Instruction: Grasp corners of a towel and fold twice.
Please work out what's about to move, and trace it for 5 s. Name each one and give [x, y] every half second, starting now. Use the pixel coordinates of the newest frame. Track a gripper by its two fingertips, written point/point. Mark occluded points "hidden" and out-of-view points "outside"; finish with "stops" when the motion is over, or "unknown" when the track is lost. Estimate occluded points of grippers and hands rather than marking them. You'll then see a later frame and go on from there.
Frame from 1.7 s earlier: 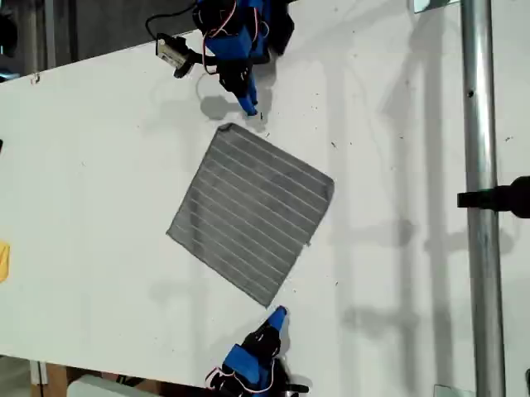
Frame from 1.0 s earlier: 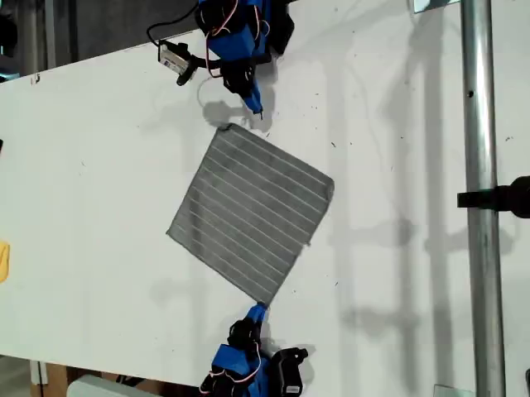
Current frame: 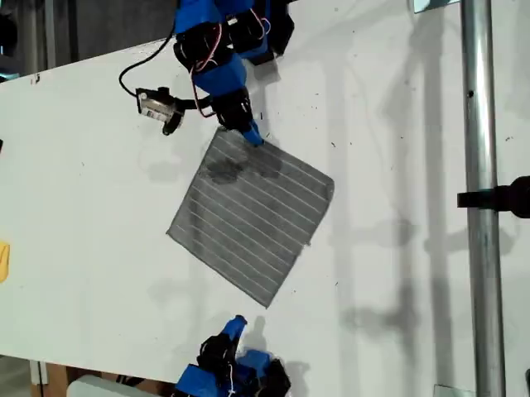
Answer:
robot's left gripper: [242, 312]/[242, 313] [236, 307]/[236, 307] [238, 305]/[238, 305] [240, 303]/[240, 303] [241, 303]/[241, 303] [242, 304]/[242, 304] [244, 304]/[244, 304] [244, 298]/[241, 302] [254, 293]/[239, 308] [268, 291]/[255, 307] [263, 287]/[254, 302]
robot's right gripper: [254, 139]/[254, 139] [281, 163]/[282, 164] [288, 161]/[300, 188] [292, 158]/[305, 186] [299, 166]/[312, 193] [306, 172]/[316, 194] [306, 180]/[306, 180] stops

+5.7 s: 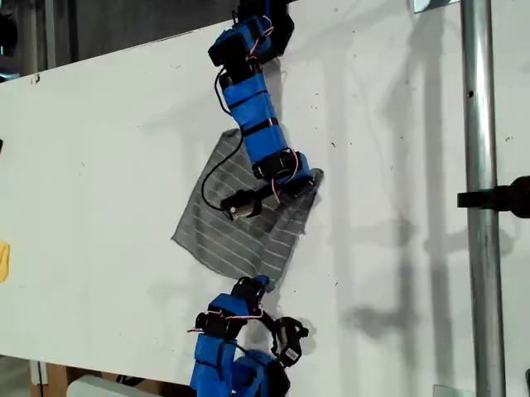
gray striped towel: [247, 212] [260, 214] [261, 213] [245, 206] [228, 199] [233, 199] stops
robot's left gripper: [266, 279]/[266, 279] [297, 277]/[297, 277] [255, 268]/[255, 269] [209, 255]/[209, 256] [195, 249]/[194, 250] [212, 249]/[212, 250] [219, 254]/[217, 258] [202, 279]/[197, 294] [247, 295]/[246, 302] [282, 302]/[282, 302] [284, 306]/[284, 306]
robot's right gripper: [306, 180]/[306, 180] [336, 178]/[336, 179] [284, 164]/[284, 164] [240, 152]/[240, 153] [219, 142]/[219, 142] [247, 144]/[247, 145] [256, 144]/[257, 146] [242, 111]/[245, 137] [269, 81]/[265, 109] [270, 82]/[260, 118] [260, 121]/[251, 155]

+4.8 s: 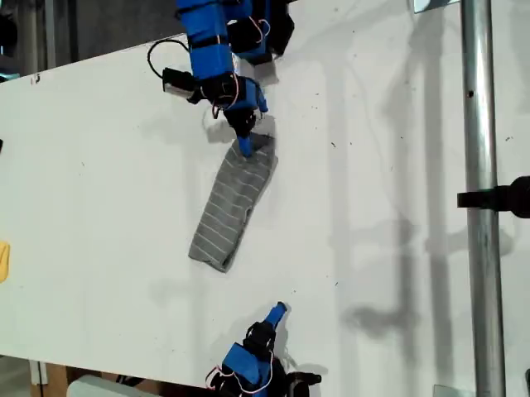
gray striped towel: [234, 200] [234, 200] [234, 200] [234, 201] [234, 202] [230, 207] [233, 180] [238, 148] [236, 164] [230, 180] [230, 180]
robot's left gripper: [283, 304]/[283, 304] [287, 309]/[287, 309] [287, 310]/[287, 310] [287, 311]/[287, 311] stops
robot's right gripper: [262, 103]/[251, 138] [261, 132]/[253, 164] [257, 107]/[247, 144] [263, 114]/[251, 146] [262, 130]/[251, 157] [246, 139]/[240, 159] [239, 141]/[239, 143] [243, 87]/[243, 89] [239, 138]/[239, 140] [206, 173]/[199, 194] [175, 158]/[170, 164]

